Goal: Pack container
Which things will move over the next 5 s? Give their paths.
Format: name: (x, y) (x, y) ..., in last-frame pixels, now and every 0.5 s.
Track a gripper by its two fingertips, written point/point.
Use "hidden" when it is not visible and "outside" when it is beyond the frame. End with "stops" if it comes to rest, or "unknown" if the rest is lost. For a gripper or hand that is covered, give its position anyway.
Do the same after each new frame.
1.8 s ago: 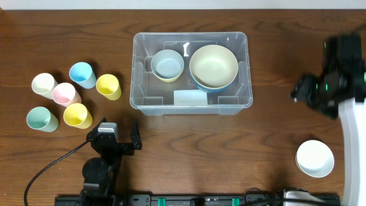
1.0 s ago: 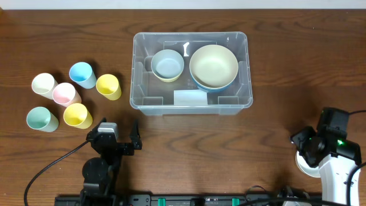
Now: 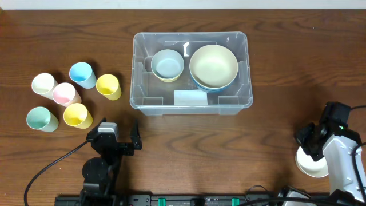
small white bowl: (313, 160) (289, 116) (264, 72) (224, 49) (173, 54) (169, 52) (168, 59) (168, 63) stops
robot's right gripper: (304, 143)/(305, 145) (309, 131)/(309, 131) (303, 56)/(303, 56) (197, 56)/(197, 56) (165, 63)/(165, 63) (160, 55)/(160, 55) (158, 64)/(159, 63) (152, 69)/(163, 63) (182, 35)/(212, 27) (323, 26)/(353, 47) (351, 35)/outside

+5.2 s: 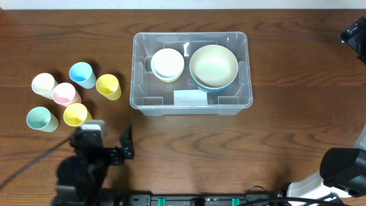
yellow cup: (109, 87) (109, 87) (109, 87) (109, 87) (109, 87) (110, 88) (119, 87) (147, 71) (175, 75) (183, 85) (183, 86)
robot's left gripper: (95, 125)/(127, 123) (85, 89)/(122, 85) (84, 84)/(115, 73) (87, 89)/(105, 74) (92, 104)/(106, 89) (103, 98)/(106, 95) (100, 97)/(101, 97) (130, 73)/(131, 73) (167, 76)/(167, 76) (172, 88)/(173, 88) (166, 87)/(182, 86)

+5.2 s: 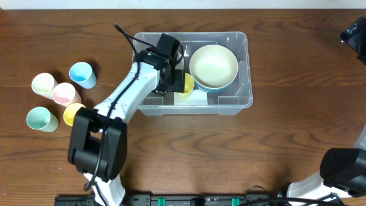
blue cup: (83, 75) (83, 75) (83, 75) (84, 75) (87, 77) hidden (148, 57) hidden (184, 85) stops
robot's left gripper: (164, 87)/(181, 86) (117, 67)/(140, 62) (69, 70)/(96, 58) (82, 77)/(107, 71) (97, 79)/(98, 79) (98, 59)/(98, 59) (167, 68)/(168, 69) (185, 87)/(186, 87) (168, 77)/(194, 85) (80, 63)/(115, 56) (63, 99)/(88, 83)

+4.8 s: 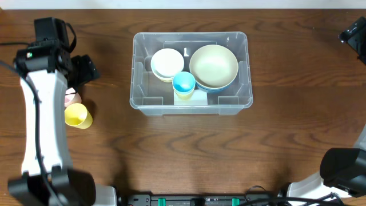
pink cup: (67, 95) (68, 95) (75, 94) hidden hidden hidden hidden hidden hidden (184, 83) (184, 83)
robot's left gripper: (59, 93)/(88, 77) (67, 101)/(91, 86) (87, 98)/(88, 98) (114, 71)/(114, 71) (165, 70)/(166, 70) (182, 77)/(183, 77) (179, 78)/(197, 84) (134, 64)/(165, 68) (34, 71)/(61, 51) (42, 81)/(65, 63) (53, 87)/(73, 72)

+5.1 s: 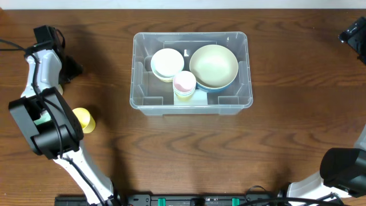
cream white cup: (49, 86) (68, 81) (105, 72) hidden (149, 87) (148, 96) (148, 99) stops
yellow cup: (81, 120) (81, 120) (81, 120) hidden (81, 120) (81, 120) (81, 120) (81, 120) (81, 120) (82, 120) (89, 119)
robot's left gripper: (56, 86)/(72, 75) (71, 83)/(72, 83) (112, 68)/(112, 67) (154, 76)/(154, 76) (155, 90)/(156, 90) (155, 97)/(156, 97) (149, 98)/(163, 99) (137, 79)/(154, 81) (85, 90)/(101, 83) (87, 111)/(100, 102) (99, 117)/(99, 116)

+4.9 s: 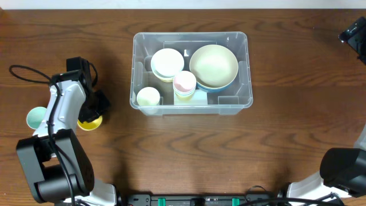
yellow cup: (90, 119) (97, 108) (109, 90) hidden (147, 97) stops
mint green cup: (42, 119) (42, 119) (42, 119) (42, 119) (42, 119) (42, 119) (42, 119) (47, 119) (63, 118) hidden hidden
robot's left gripper: (98, 118)/(101, 115) (102, 107)/(102, 107) (136, 88)/(136, 88) (153, 94)/(154, 94) (131, 93)/(160, 93) (47, 87)/(77, 67) (32, 112)/(51, 88) (55, 119)/(66, 108) (84, 108)/(85, 107) (120, 82)/(120, 81) (133, 65)/(134, 65)

